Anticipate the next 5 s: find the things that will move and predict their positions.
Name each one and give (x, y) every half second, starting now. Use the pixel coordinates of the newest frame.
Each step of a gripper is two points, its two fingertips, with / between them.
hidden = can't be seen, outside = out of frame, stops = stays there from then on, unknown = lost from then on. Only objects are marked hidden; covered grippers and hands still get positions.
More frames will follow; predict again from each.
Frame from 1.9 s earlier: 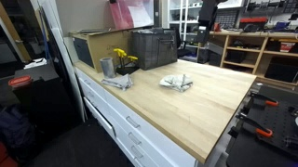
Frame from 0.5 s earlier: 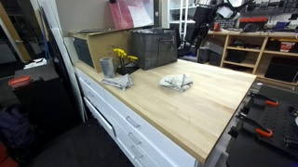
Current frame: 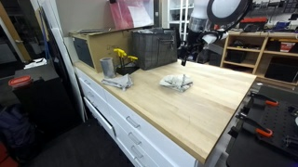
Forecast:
gripper: (193, 60)/(183, 65) (192, 63)/(180, 67) (191, 69)/(178, 71) (190, 72)/(177, 74) (188, 75)/(176, 76) (193, 72)/(181, 75) (194, 73)/(181, 77) (190, 71)/(178, 74) (192, 73)/(179, 76) (189, 75)/(176, 77) (187, 75)/(174, 77)

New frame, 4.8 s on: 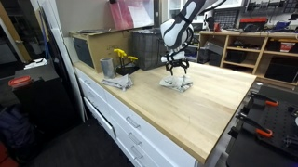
gripper: (185, 73)/(173, 75) (191, 79)/(178, 81) (198, 74)/(185, 78) (204, 71)/(192, 76) (201, 79)/(192, 82) (195, 80)/(194, 80) (196, 78)/(193, 79) (202, 77)/(194, 79) (199, 79)/(199, 79) (195, 74)/(193, 75) (203, 75)/(192, 75)

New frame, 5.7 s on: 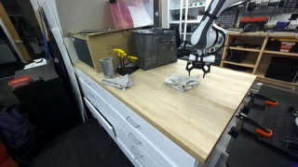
white patterned towel: (182, 83) (182, 83) (181, 83) (182, 82) (195, 76) (202, 66) (194, 67) (180, 74) (182, 78) (183, 82) (183, 82)
gripper: (203, 78)/(190, 76) (202, 79)/(191, 77) (194, 80)/(191, 79) (193, 77)/(192, 76) (206, 64)/(205, 64) (210, 48)/(209, 48) (192, 45)/(192, 45) (177, 55)/(176, 56) (184, 59)/(177, 65) (196, 62)/(184, 69) (188, 66)/(175, 71)

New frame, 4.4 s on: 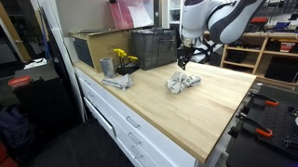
white patterned towel: (183, 82) (183, 82) (183, 82) (183, 82) (183, 82) (182, 81) (186, 74) (195, 65) (201, 59) (194, 66) (185, 75)
gripper: (195, 61)/(184, 69) (190, 64)/(177, 69) (186, 77)/(174, 83) (179, 80)/(169, 86) (173, 83)/(169, 86) (174, 77)/(172, 78) (183, 57)/(182, 58) (202, 43)/(201, 43) (209, 27)/(208, 28) (197, 18)/(196, 19) (180, 24)/(173, 28)

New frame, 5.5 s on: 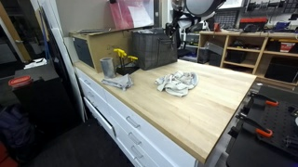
white patterned towel: (177, 83) (177, 83) (177, 83) (177, 83) (177, 83) (177, 83) (177, 83) (180, 83) (200, 79) (215, 79) (218, 79)
gripper: (185, 33)/(172, 39) (198, 45)/(184, 51) (207, 57)/(194, 61) (209, 65)/(195, 66) (206, 70)/(194, 68) (206, 77)/(194, 76) (195, 78)/(188, 77) (198, 75)/(198, 75) (224, 69)/(223, 69) (241, 57)/(239, 58) (239, 51)/(228, 55)

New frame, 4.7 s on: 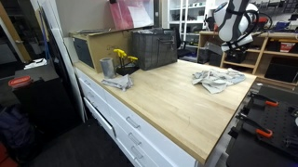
white patterned towel: (218, 79) (218, 79) (218, 79) (218, 79) (218, 79) (218, 79) (218, 79) (216, 79) (209, 79) (200, 81) (193, 82)
gripper: (243, 55)/(237, 57) (235, 50)/(221, 56) (220, 59)/(205, 65) (217, 71)/(205, 78) (215, 79)/(208, 86) (211, 79)/(204, 84) (204, 82)/(201, 84) (196, 75)/(196, 76) (181, 73)/(181, 73) (169, 75)/(169, 75) (163, 76)/(162, 77)

